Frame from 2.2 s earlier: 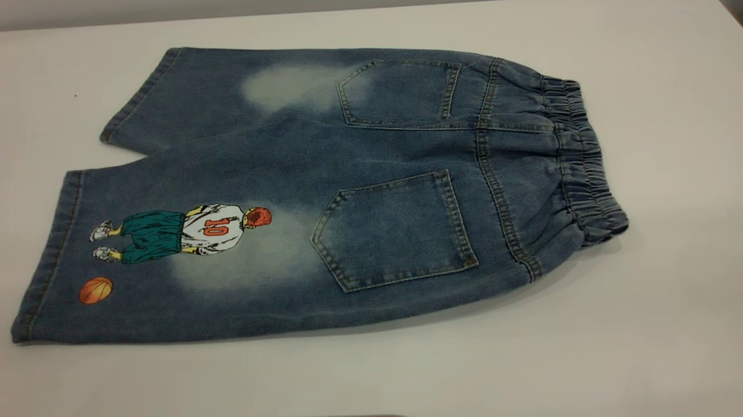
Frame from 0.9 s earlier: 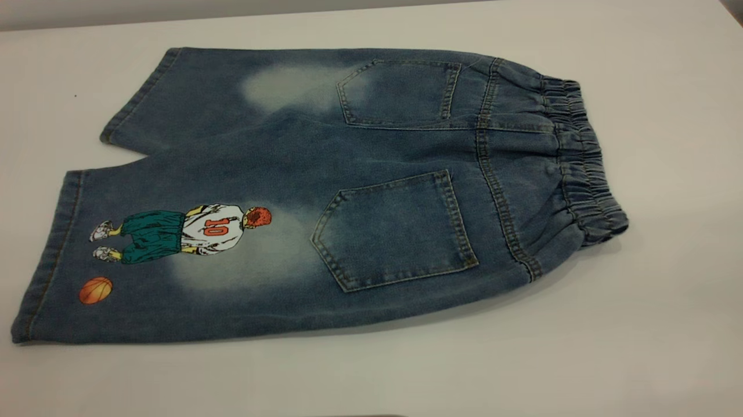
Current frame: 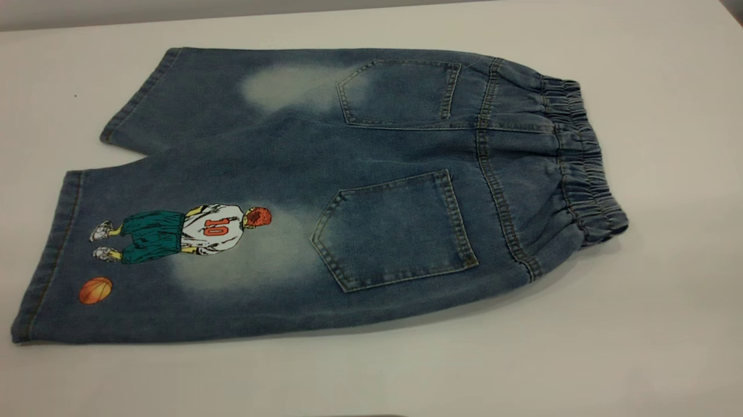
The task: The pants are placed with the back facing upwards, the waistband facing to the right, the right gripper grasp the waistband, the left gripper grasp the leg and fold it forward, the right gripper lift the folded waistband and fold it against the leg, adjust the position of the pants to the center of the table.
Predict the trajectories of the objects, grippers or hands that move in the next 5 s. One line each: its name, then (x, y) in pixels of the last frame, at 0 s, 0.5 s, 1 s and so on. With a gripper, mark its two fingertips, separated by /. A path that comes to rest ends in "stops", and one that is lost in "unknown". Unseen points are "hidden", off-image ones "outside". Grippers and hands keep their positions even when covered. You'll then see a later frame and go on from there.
robot's left gripper: outside outside outside outside/(25, 98) outside/(44, 82) outside/(44, 82) outside/(44, 82) outside/(40, 87) outside outside (10, 316)/(45, 350)
robot's right gripper: outside outside (639, 126)/(698, 158) (536, 209)/(581, 250) (523, 237)/(566, 276) (531, 215)/(575, 245) (537, 212)/(582, 240) (555, 213)/(564, 219) (549, 204)/(552, 206) (550, 182)/(553, 184) (550, 182)/(553, 184)

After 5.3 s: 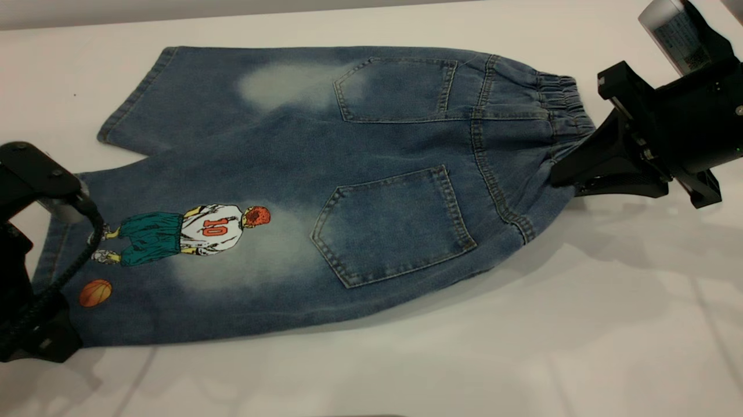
blue denim pants: (317, 191) (306, 191) (296, 190) (331, 186) (341, 160) (356, 156) (375, 161) (381, 160) (388, 152) stops
robot's left gripper: (35, 316)/(66, 349) (61, 313)/(68, 320) (9, 263)/(12, 266) outside (10, 34)/(15, 36) (140, 43)/(143, 45) (179, 69)/(183, 70) (169, 69)/(196, 73) (156, 86)/(195, 86) (147, 122)/(186, 126) (202, 119)/(238, 125)
robot's right gripper: (550, 182)/(553, 184) (545, 183)/(547, 185) (521, 177)/(522, 180) (583, 222)/(586, 225) (585, 155)/(587, 160) (562, 152)/(564, 156) (581, 149)/(583, 154) (585, 128)/(594, 151) (565, 91)/(584, 154) (545, 64)/(557, 130) (544, 60)/(556, 126)

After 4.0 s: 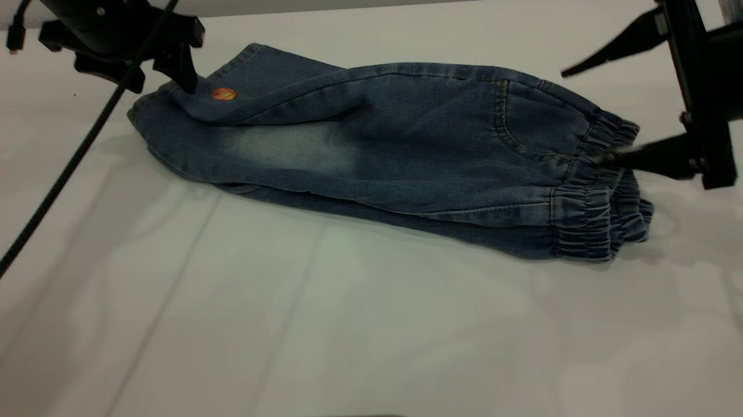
robot's left gripper: (153, 84)/(193, 84) (153, 123)/(192, 127) (203, 121)/(238, 127) (209, 119)/(245, 124) (227, 27)/(263, 32) (234, 110)/(270, 115) (248, 106)/(282, 111) (253, 42)/(287, 48) (272, 51)/(306, 62) (298, 65)/(332, 78) (296, 74)/(329, 87)
robot's right gripper: (562, 86)/(580, 149) (545, 64)/(557, 130) (544, 60)/(556, 126) (543, 64)/(556, 130) (542, 94)/(560, 159) (541, 91)/(559, 156) (541, 90)/(559, 155) (541, 98)/(560, 161) (518, 196)/(554, 247) (521, 214)/(552, 266) (523, 199)/(555, 246)

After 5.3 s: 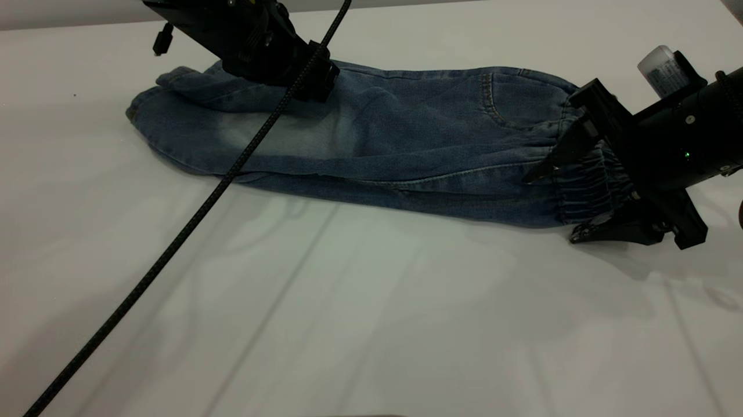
blue denim pants: (388, 141) (383, 139) (377, 140) (378, 141) (378, 141) (371, 137) (372, 134) (398, 138) (424, 141) (428, 144) (424, 155)
robot's left gripper: (295, 79)/(328, 92) (303, 99)/(333, 112) (303, 100)/(333, 112) (303, 100)/(333, 112) (302, 102)/(332, 114) (301, 105)/(331, 118) (298, 113)/(327, 126) (372, 136)/(401, 153) (448, 147)/(479, 169) (410, 173)/(439, 194) (323, 35)/(357, 50)
robot's right gripper: (534, 194)/(565, 234) (570, 218)/(572, 221) (546, 217)/(553, 223) (508, 191)/(550, 244) (552, 169)/(585, 217) (534, 168)/(559, 213) (552, 180)/(555, 185) outside outside outside outside

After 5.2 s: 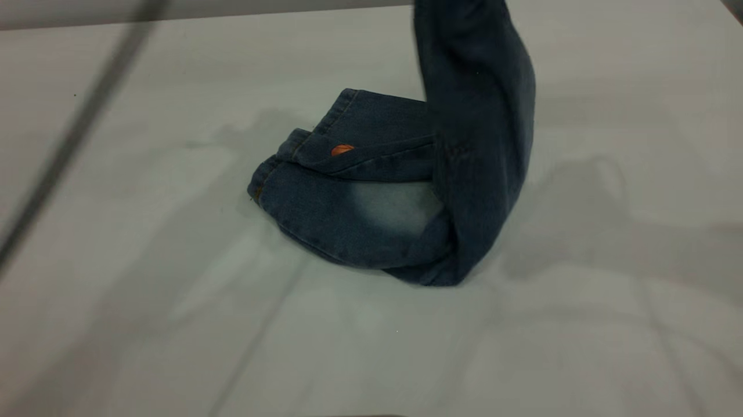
blue denim pants: (418, 160) (401, 168) (385, 176) (371, 183) (369, 182) (325, 199) (316, 209) stops
robot's right gripper: outside (362, 112)/(368, 114) (280, 115)/(328, 127) (278, 141)/(333, 160) (309, 182)/(350, 204) (252, 228)/(300, 231) (241, 230)/(292, 222) outside outside outside outside

